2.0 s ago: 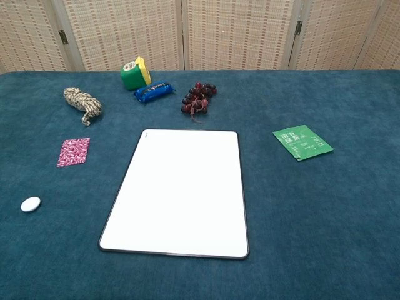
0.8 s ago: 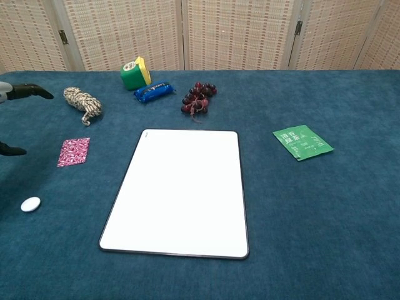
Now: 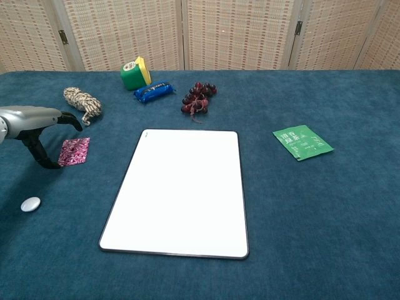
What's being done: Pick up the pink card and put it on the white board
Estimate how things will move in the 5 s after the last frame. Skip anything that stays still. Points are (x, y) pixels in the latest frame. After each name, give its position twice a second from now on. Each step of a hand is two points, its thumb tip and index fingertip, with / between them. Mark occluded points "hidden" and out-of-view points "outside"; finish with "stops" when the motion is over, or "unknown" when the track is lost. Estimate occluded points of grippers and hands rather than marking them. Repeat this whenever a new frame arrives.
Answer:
pink patterned card: (74, 152) (74, 152) (74, 152) (74, 152) (73, 152) (83, 148) (132, 147) (168, 159) stops
left robot hand: (60, 167)/(81, 130) (64, 165)/(83, 134) (66, 167)/(84, 136) (66, 168)/(82, 138) (67, 166)/(82, 139) (79, 162)/(95, 137) (123, 160)/(146, 132) (152, 169)/(180, 131) (102, 158)/(123, 132) (29, 181)/(51, 151) (12, 208)/(35, 179)

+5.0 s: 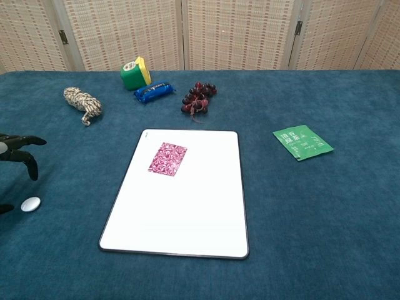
round white magnet: (31, 204) (31, 204) (30, 205) (26, 207) (25, 206) (59, 173) (122, 151) (165, 152) (174, 162) stops
left robot hand: (12, 208)/(35, 179) (23, 217)/(40, 193) (28, 209)/(39, 199) (20, 216)/(34, 201) (20, 215)/(33, 200) (55, 181)/(67, 167) (118, 158)/(129, 145) (162, 158)/(171, 146) (167, 159)/(183, 141) (106, 129)/(124, 88) outside

